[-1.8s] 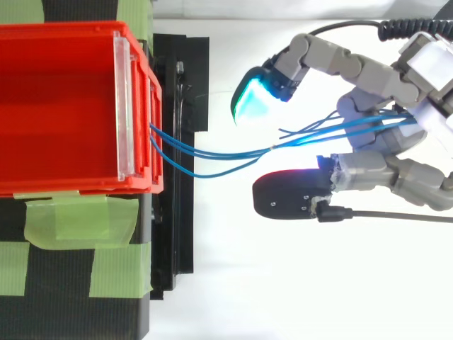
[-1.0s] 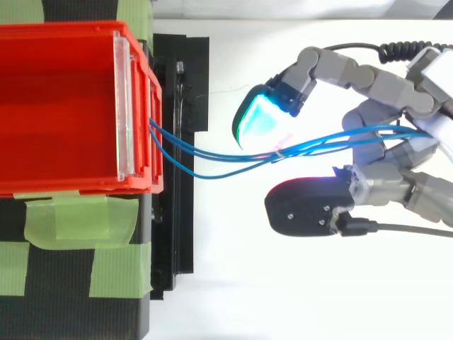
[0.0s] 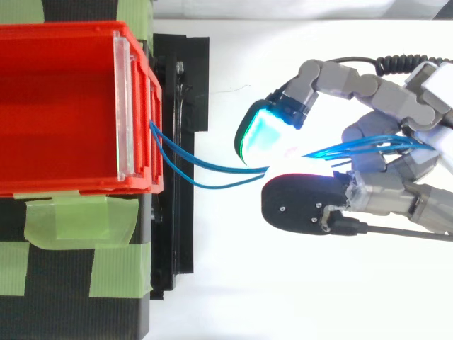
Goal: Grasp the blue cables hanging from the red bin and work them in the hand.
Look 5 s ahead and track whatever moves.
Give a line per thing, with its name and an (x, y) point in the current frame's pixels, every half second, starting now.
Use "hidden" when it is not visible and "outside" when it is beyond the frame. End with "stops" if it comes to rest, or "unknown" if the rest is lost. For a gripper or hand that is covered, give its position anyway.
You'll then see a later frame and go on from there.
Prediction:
blue cable bundle: (290, 164) (290, 160) (290, 160) (290, 160) (290, 172) (290, 180) (290, 182) (291, 178) (291, 175) (290, 174) (289, 165)
robot's hand: (288, 176) (287, 171) (288, 163) (284, 174) (288, 183) (296, 202) (295, 206) (289, 192) (288, 188) (295, 200) (289, 175)

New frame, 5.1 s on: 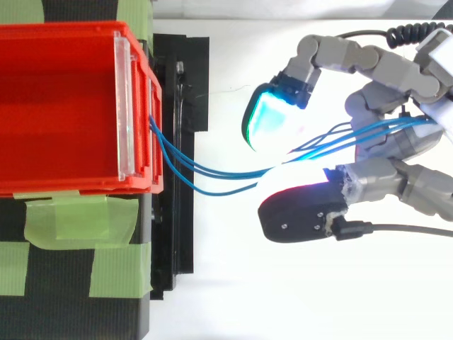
blue cable bundle: (289, 162) (289, 162) (288, 166) (287, 158) (287, 156) (285, 171) (282, 176) (282, 177) (282, 179) (282, 190) (283, 197)
robot's hand: (288, 169) (284, 169) (284, 178) (280, 168) (274, 160) (277, 184) (268, 184) (272, 185) (277, 195) (276, 210) (280, 219)

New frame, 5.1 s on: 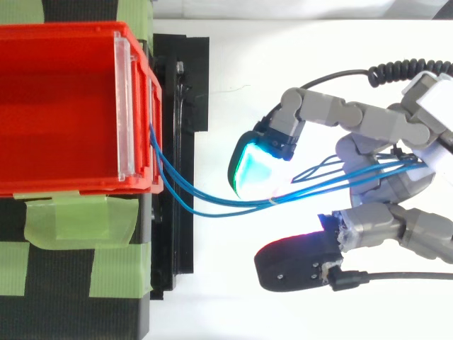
blue cable bundle: (283, 198) (283, 188) (283, 184) (283, 188) (283, 179) (284, 170) (284, 162) (284, 173) (285, 185) (285, 176) (285, 176)
robot's hand: (281, 219) (275, 209) (274, 200) (277, 207) (277, 205) (276, 188) (275, 176) (275, 195) (284, 208) (280, 200) (275, 189)

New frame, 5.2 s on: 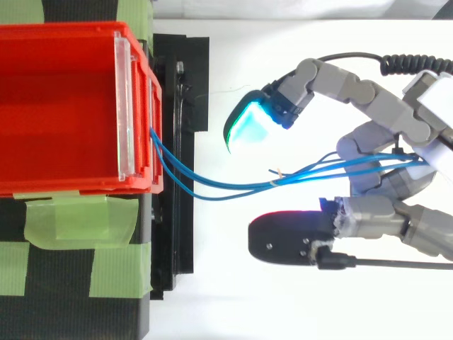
blue cable bundle: (285, 181) (285, 186) (285, 191) (285, 192) (285, 192) (284, 195) (283, 196) (285, 190) (286, 177) (288, 166) (288, 172)
robot's hand: (274, 191) (281, 193) (269, 197) (273, 195) (277, 199) (277, 205) (280, 218) (282, 221) (288, 187) (278, 169) (277, 179)

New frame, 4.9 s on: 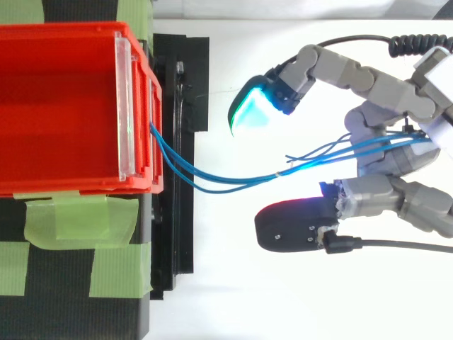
blue cable bundle: (288, 171) (287, 176) (286, 180) (285, 189) (283, 199) (283, 196) (283, 193) (283, 198) (283, 201) (283, 192) (283, 187)
robot's hand: (278, 177) (275, 179) (275, 188) (276, 211) (277, 224) (278, 213) (280, 204) (278, 223) (280, 219) (281, 206) (282, 203)

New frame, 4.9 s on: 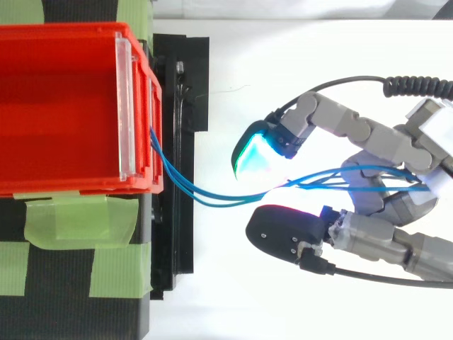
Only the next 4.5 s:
blue cable bundle: (283, 187) (283, 195) (283, 196) (283, 189) (283, 184) (284, 189) (285, 204) (285, 223) (286, 236) (286, 245)
robot's hand: (282, 203) (280, 208) (280, 213) (282, 203) (282, 199) (281, 202) (280, 218) (285, 238) (288, 248) (297, 261)

